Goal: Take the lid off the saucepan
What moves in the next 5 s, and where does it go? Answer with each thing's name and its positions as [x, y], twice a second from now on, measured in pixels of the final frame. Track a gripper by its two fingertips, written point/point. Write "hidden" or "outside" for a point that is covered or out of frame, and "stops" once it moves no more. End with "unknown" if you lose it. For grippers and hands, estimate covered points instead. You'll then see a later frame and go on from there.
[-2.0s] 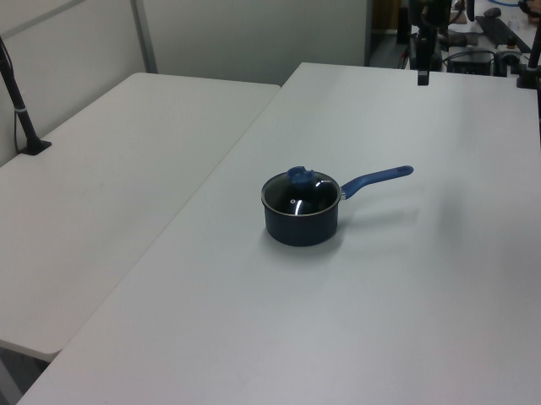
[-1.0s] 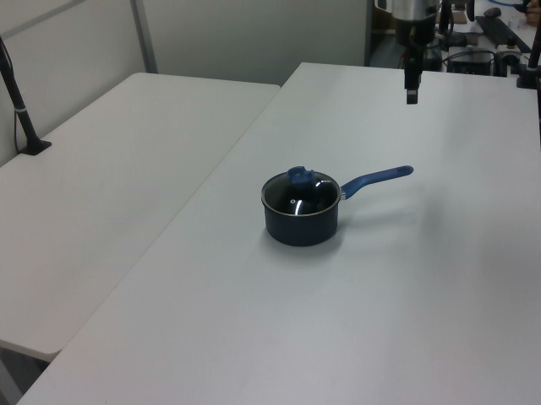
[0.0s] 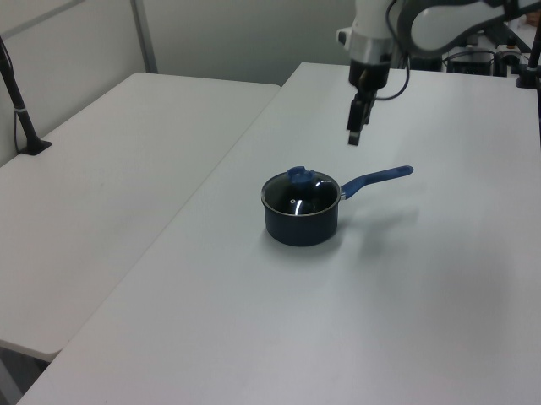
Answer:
glass lid with blue knob: [301, 192] [301, 192] [301, 192] [299, 193] [296, 195] [296, 195] [296, 195] [295, 197] [298, 193] [306, 177] [315, 148]
gripper: [363, 125]/[354, 145] [332, 148]/[321, 167] [313, 162]/[295, 179] [297, 173]/[276, 190] [291, 169]/[270, 185] [293, 162]/[281, 181] [298, 172]/[289, 193] [296, 178]/[290, 192] [298, 176]/[293, 189] [306, 160]/[300, 174] [316, 129]/[309, 141]

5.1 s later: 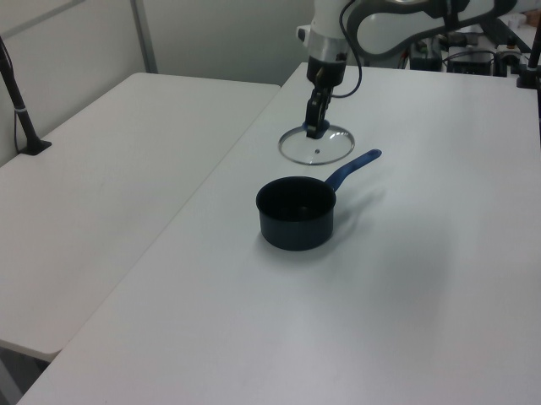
glass lid with blue knob: [316, 143] [343, 128] [371, 128] [390, 139] [410, 156] [421, 166] [423, 170] [421, 176] [418, 180] stops
gripper: [319, 125]/[312, 137] [344, 111]/[338, 123] [370, 113]/[364, 124] [390, 126]/[386, 138] [408, 141]/[407, 153] [418, 153]/[418, 165] [420, 154]/[422, 168] [418, 165]/[422, 179] [417, 160]/[422, 181] [419, 117]/[415, 138] [430, 68]/[424, 86]

